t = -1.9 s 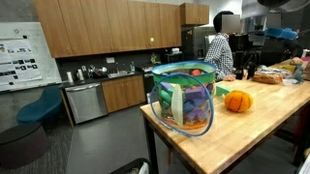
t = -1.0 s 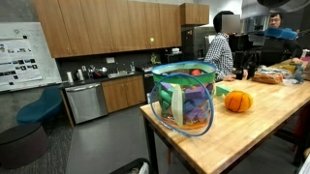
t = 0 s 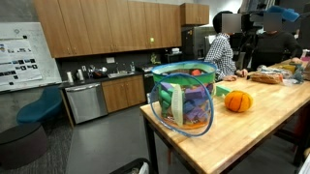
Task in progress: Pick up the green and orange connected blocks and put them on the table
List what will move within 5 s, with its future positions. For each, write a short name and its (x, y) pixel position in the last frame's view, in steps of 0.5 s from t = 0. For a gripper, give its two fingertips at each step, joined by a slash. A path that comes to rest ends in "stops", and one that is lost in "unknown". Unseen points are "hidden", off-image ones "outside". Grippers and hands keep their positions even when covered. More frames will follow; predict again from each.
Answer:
gripper: (246, 61)/(235, 62) (245, 41)/(234, 43) (232, 25)/(222, 26) (214, 19)/(205, 22) (201, 23)/(192, 27) (195, 34)/(187, 38) (195, 37)/(188, 41) (195, 43)/(188, 47) (197, 56)/(190, 61) (193, 61)/(185, 66) (189, 67)/(181, 73)

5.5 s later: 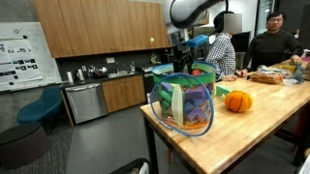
gripper: (190, 74)/(183, 81) (193, 77)/(185, 84) (193, 77)/(190, 81) (193, 75)/(191, 78) (193, 71)/(191, 73) (198, 57)/(196, 59) (206, 45)/(205, 48) (209, 43)/(205, 47) (209, 43)/(203, 49) (202, 45)/(196, 52) (193, 47)/(187, 54)

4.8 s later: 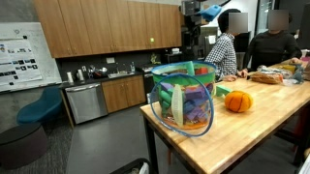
green and orange connected blocks: (196, 71) (196, 71) (196, 71) (196, 71) (196, 71) (196, 71) (196, 71) (196, 71) (196, 70) (200, 67) (206, 60)
clear toy bag with blue rim: (183, 97) (183, 97) (183, 97) (183, 97) (183, 97) (183, 97) (183, 97) (183, 97) (183, 97) (185, 97) (190, 97)
gripper: (196, 46)/(190, 53) (191, 50)/(186, 57) (191, 57)/(185, 64) (191, 61)/(185, 68) (194, 62)/(188, 70) (195, 62)/(188, 70) (193, 64)/(187, 72) (190, 68)/(185, 73) (189, 69)/(186, 72) (190, 64)/(188, 67) (199, 54)/(197, 57)

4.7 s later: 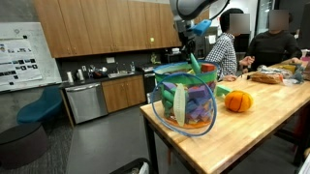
green and orange connected blocks: (201, 65) (208, 58) (215, 52) (224, 48) (226, 53) (221, 61) hidden hidden hidden hidden hidden
clear toy bag with blue rim: (186, 97) (193, 97) (197, 97) (198, 97) (199, 97) (199, 97) (197, 98) (193, 99) (191, 100) stops
gripper: (193, 61)/(190, 64) (202, 51)/(200, 54) (208, 40)/(206, 43) (220, 37)/(217, 40) (222, 45)/(219, 47) (218, 52)/(215, 54) (209, 63)/(205, 66) (203, 70)/(200, 72) (203, 70)/(200, 72) (207, 72)/(203, 73) (212, 74)/(208, 75)

